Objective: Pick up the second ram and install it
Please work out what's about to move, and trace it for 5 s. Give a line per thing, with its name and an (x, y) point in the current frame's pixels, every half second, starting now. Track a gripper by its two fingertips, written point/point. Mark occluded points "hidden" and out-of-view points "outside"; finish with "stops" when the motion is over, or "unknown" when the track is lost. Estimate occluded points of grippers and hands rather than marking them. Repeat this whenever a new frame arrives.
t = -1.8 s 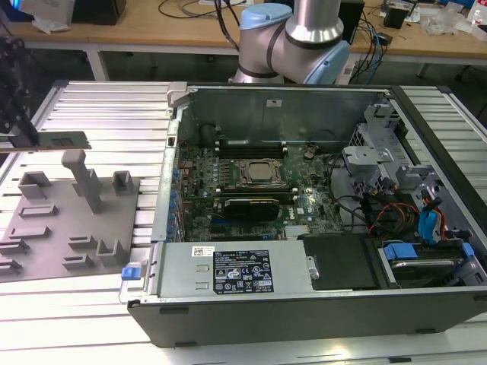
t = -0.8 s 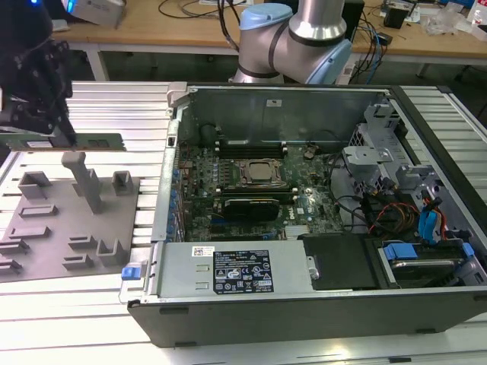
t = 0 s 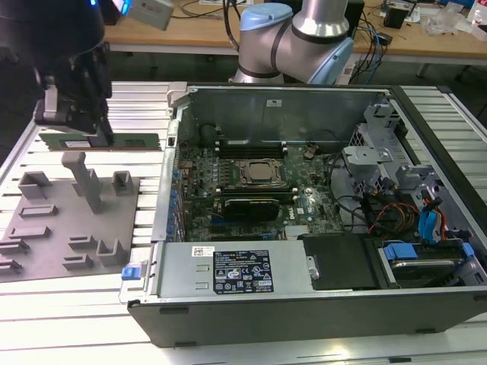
green RAM stick: (101, 141) (115, 142) (129, 142) (149, 142) (169, 142) (189, 142) (205, 142) (221, 141) (237, 141) (250, 145) (263, 150)
black two-finger gripper: (100, 146)/(103, 141) (114, 146)/(117, 141) (128, 146)/(131, 141) (148, 146)/(151, 142) (168, 147)/(170, 142) (189, 147)/(190, 142) (205, 146)/(206, 142) (222, 146)/(223, 141) (239, 145)/(239, 141) (252, 150)/(252, 145) (265, 155)/(265, 150)

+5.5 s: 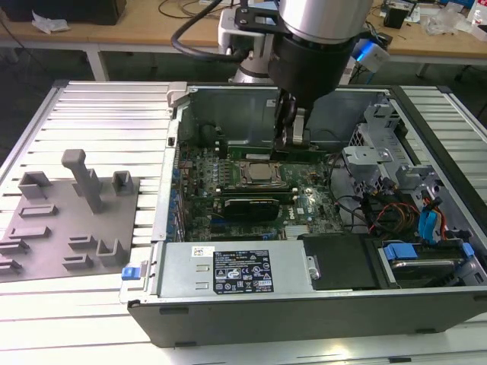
green RAM stick: (276, 155) (279, 157) (282, 158) (284, 160) (284, 162) (285, 163) (285, 163) (286, 163) (286, 163) (285, 165) (284, 169)
black two-finger gripper: (279, 160)/(278, 155) (281, 161)/(280, 156) (284, 162)/(283, 158) (286, 164)/(285, 159) (287, 166)/(286, 161) (287, 167)/(286, 163) (287, 167)/(287, 162) (288, 167)/(287, 162) (288, 167)/(287, 162) (287, 169)/(286, 164) (286, 172)/(285, 167)

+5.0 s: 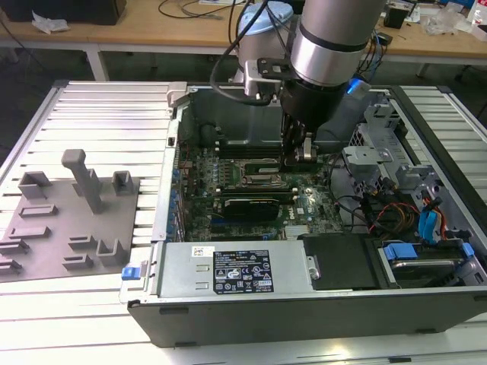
green RAM stick: (284, 169) (275, 170) (268, 172) (266, 176) (263, 179) (260, 183) (259, 186) stops
black two-finger gripper: (286, 172)/(285, 167) (277, 173)/(276, 169) (270, 175)/(269, 170) (267, 178)/(266, 174) (264, 182)/(264, 177) (261, 185)/(261, 181) (260, 187)/(260, 183) stops

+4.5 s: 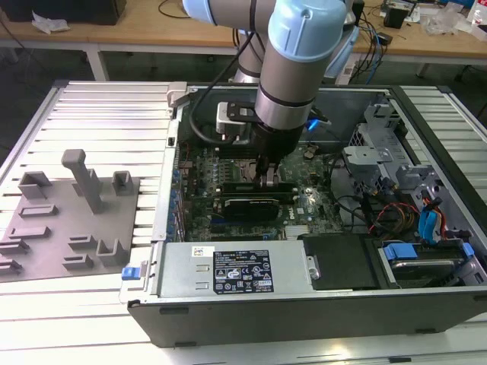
black two-finger gripper: (259, 189)/(259, 186) (259, 190)/(259, 186) (260, 189)/(260, 181) (261, 180)/(261, 171) (262, 169)/(262, 162) (262, 168)/(262, 163) (262, 167)/(262, 163) (262, 168)/(262, 165) (267, 172)/(267, 168) (275, 177)/(275, 173) (283, 182)/(283, 178)

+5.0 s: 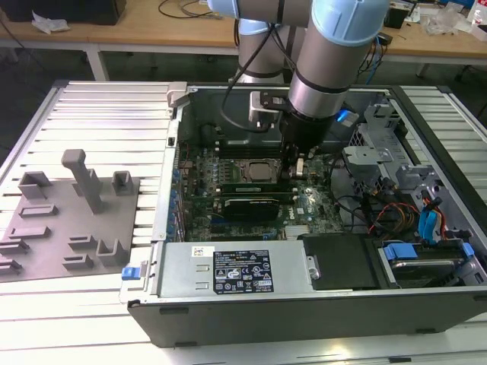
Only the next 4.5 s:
black two-finger gripper: (283, 182)/(283, 178) (283, 183)/(283, 180) (277, 183)/(277, 180) (266, 182)/(266, 179) (245, 183)/(245, 180) (237, 184)/(237, 181) (235, 185)/(235, 181) (245, 183)/(245, 180) (260, 180)/(260, 177) (268, 175)/(268, 172)

